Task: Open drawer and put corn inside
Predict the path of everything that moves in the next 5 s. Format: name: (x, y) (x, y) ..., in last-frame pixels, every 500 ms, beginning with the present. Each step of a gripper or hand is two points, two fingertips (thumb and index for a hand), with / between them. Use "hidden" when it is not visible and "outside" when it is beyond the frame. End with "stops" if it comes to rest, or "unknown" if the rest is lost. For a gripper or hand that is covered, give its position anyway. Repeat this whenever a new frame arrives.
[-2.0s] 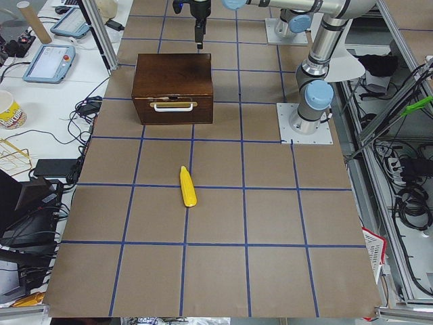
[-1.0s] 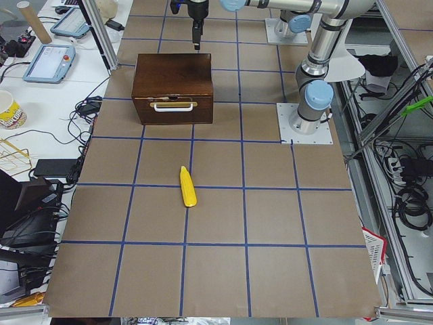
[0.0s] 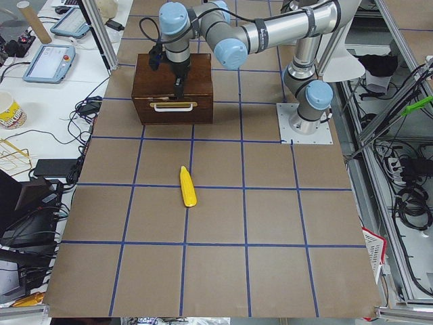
robot's left gripper: (181, 97)/(185, 79) (176, 114)/(179, 94) (172, 122)/(172, 102) (174, 124)/(172, 105) (174, 125)/(172, 106) (174, 125)/(173, 106) stops

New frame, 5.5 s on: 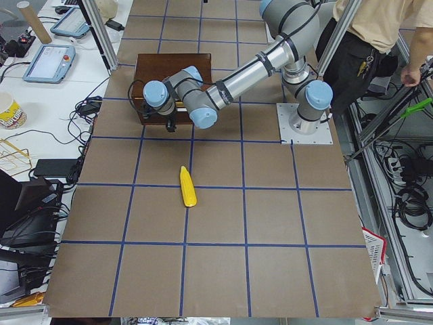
wooden drawer with white handle: (173, 105) (173, 106) (173, 107) (173, 109) (174, 111) (174, 113) stops
human hand: (403, 82)/(409, 85) (417, 59)/(422, 61) (427, 44)/(431, 46) outside outside outside outside outside outside outside outside
robot's left gripper: (174, 127)/(175, 109) (174, 130)/(175, 111) (174, 132)/(175, 114) (174, 135)/(175, 117) (175, 140)/(175, 121) (176, 144)/(176, 125) (176, 145)/(176, 127) (176, 148)/(176, 129) stops

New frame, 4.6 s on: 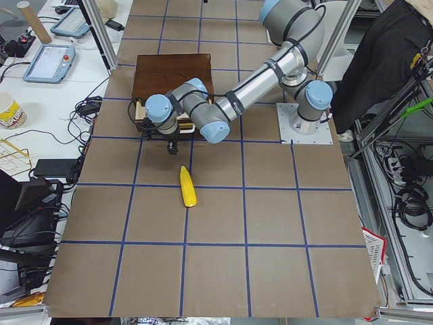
robot's left gripper: (176, 151)/(176, 131) (176, 151)/(176, 132) (175, 155)/(178, 136) (180, 170)/(189, 152) (179, 187)/(193, 172) (181, 193)/(198, 181) (181, 192)/(200, 183) (177, 189)/(197, 184) (177, 190)/(196, 186) (182, 190)/(190, 188) (180, 188)/(186, 186)

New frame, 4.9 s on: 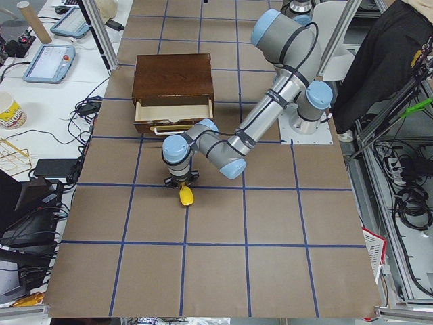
yellow corn cob: (184, 186) (176, 159) (169, 132) (164, 112) (166, 109) (168, 106) (171, 108) (173, 112) (176, 115) stops
robot's left gripper: (181, 188)/(187, 187) (172, 174)/(177, 172) (164, 138)/(169, 134) (164, 111)/(165, 106) (168, 108)/(168, 103) (171, 109)/(171, 105) (172, 112)/(172, 101) (171, 107)/(171, 91) (174, 78)/(177, 63) (193, 50)/(196, 37) (199, 46)/(202, 33)

